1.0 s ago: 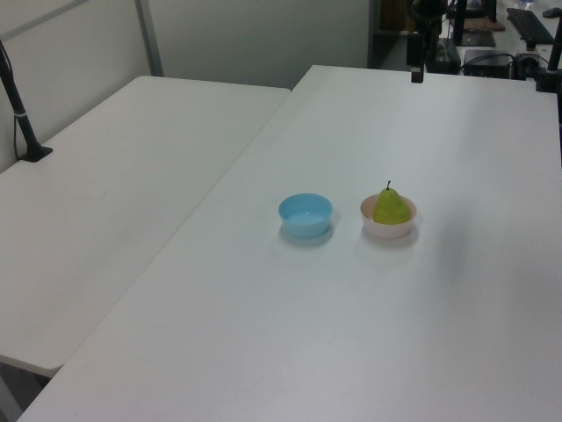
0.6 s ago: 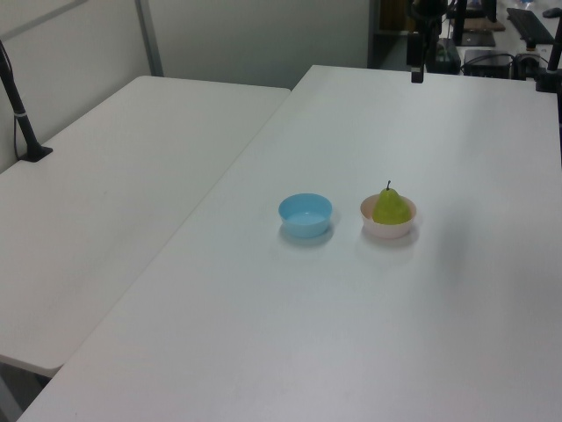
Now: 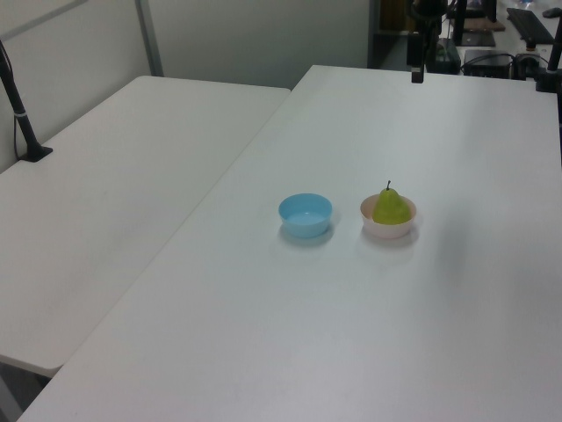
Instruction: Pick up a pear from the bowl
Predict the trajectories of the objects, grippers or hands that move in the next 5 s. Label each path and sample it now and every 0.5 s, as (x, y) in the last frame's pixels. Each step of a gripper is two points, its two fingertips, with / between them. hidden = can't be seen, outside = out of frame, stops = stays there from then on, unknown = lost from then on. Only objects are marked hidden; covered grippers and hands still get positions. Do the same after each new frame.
green pear: (391, 209) (391, 209) (391, 209) (391, 209) (391, 209) (390, 210) (390, 210) (389, 197) (395, 161) (408, 138) (410, 146)
gripper: (430, 63)/(418, 82) (429, 64)/(421, 84) (427, 93)/(423, 114) (415, 136)/(414, 158) (399, 171)/(398, 194) (393, 192)/(393, 214) (391, 205)/(392, 221) (390, 196)/(390, 212) (398, 152)/(396, 166) (414, 125)/(410, 137) (414, 144)/(409, 155)

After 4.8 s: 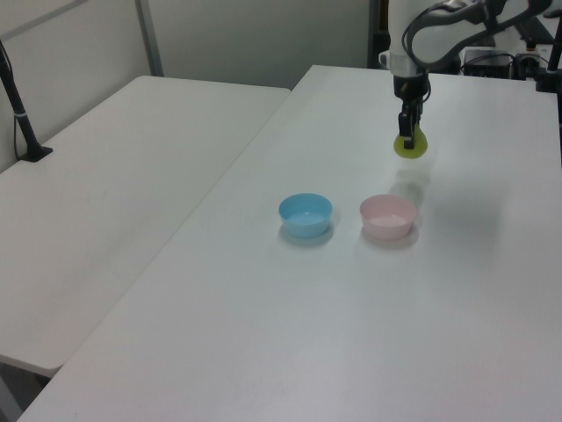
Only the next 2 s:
green pear: (410, 142) (409, 152) stops
gripper: (414, 136)/(409, 148) (414, 145)/(408, 157) (412, 130)/(403, 147) (411, 101)/(403, 119) (417, 77)/(406, 96)

